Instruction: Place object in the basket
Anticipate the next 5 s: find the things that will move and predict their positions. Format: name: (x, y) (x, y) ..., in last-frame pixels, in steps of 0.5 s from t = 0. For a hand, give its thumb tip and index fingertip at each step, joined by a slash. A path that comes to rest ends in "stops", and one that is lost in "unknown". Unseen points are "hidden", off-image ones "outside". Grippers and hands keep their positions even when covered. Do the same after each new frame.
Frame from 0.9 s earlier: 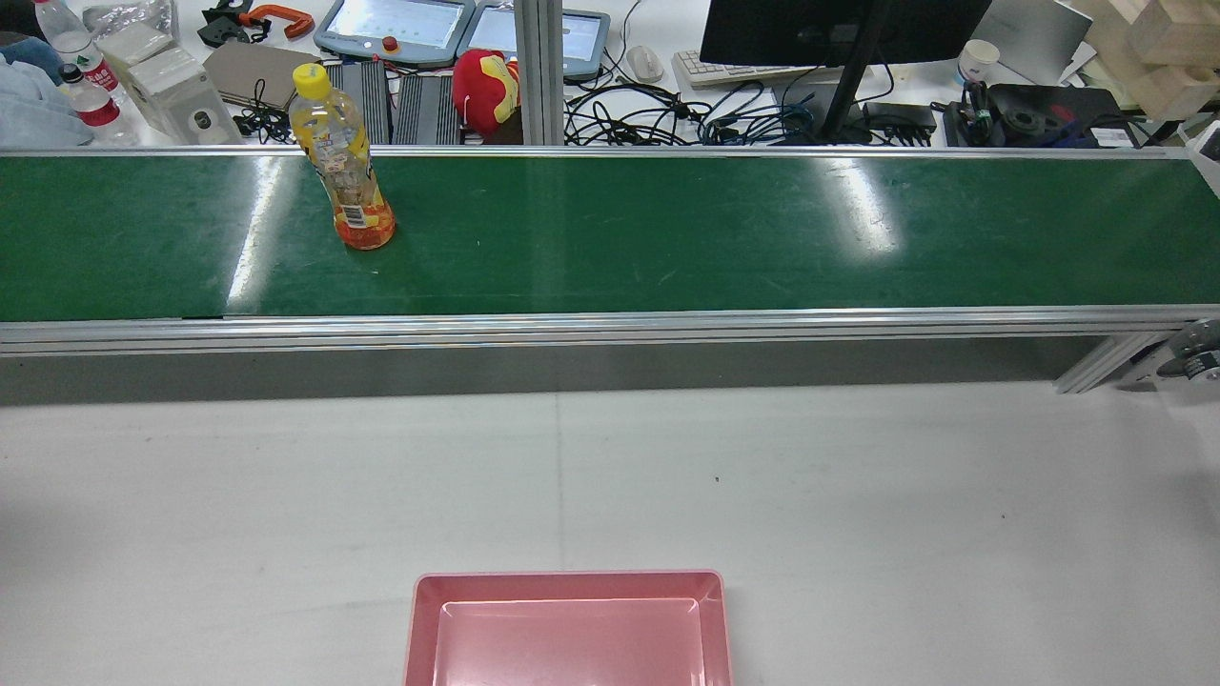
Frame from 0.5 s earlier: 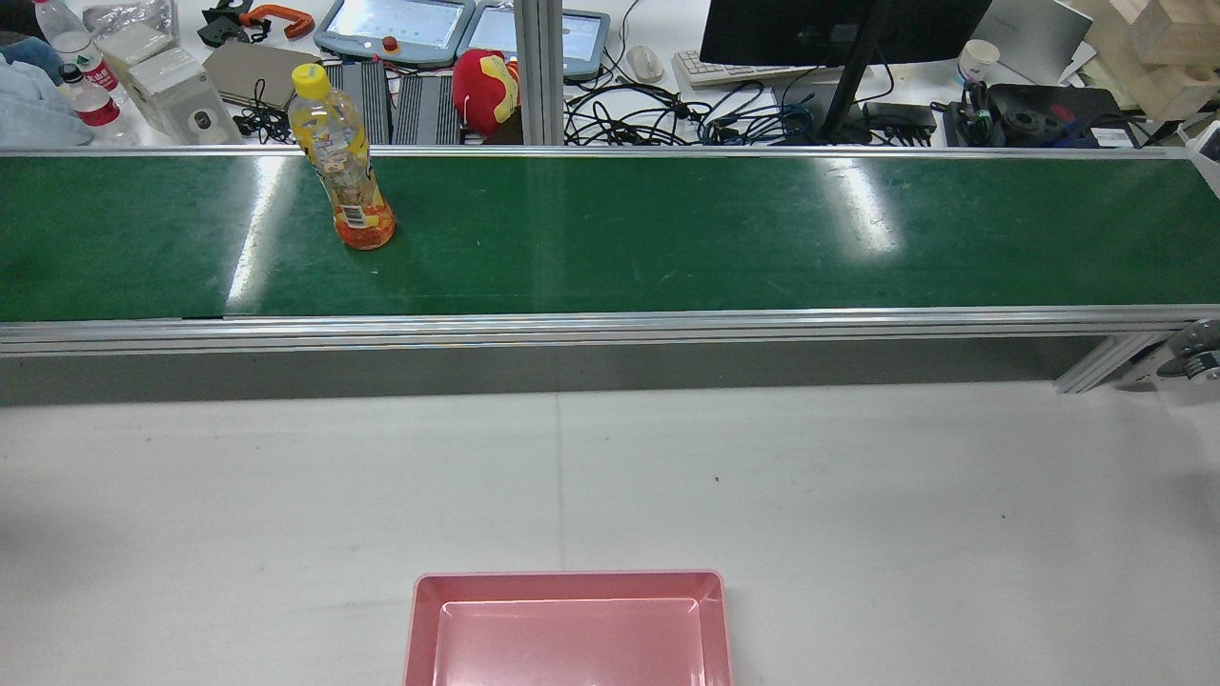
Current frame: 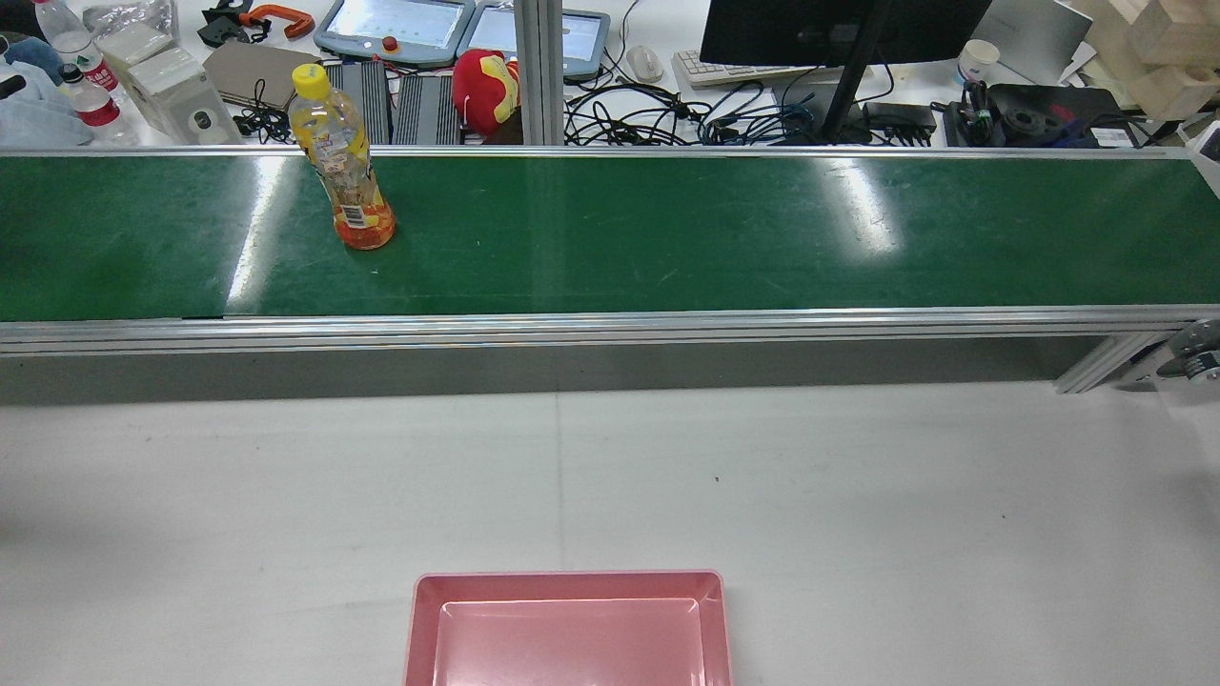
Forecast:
plastic tea bottle with yellow cap: (343, 162) (343, 162) (343, 162) (343, 162) (343, 162) (343, 162) (346, 163) (351, 163) (392, 198) (505, 341) (564, 475)
five-fingered robot hand: outside (63, 185)/(84, 17) (159, 215)/(178, 48) (254, 246)/(272, 78) (303, 243)/(317, 81) (335, 228)/(346, 76) (356, 210)/(366, 98) (373, 191)/(384, 131) (420, 222)/(433, 186) (528, 379)/(551, 335) (581, 526)/(616, 463)

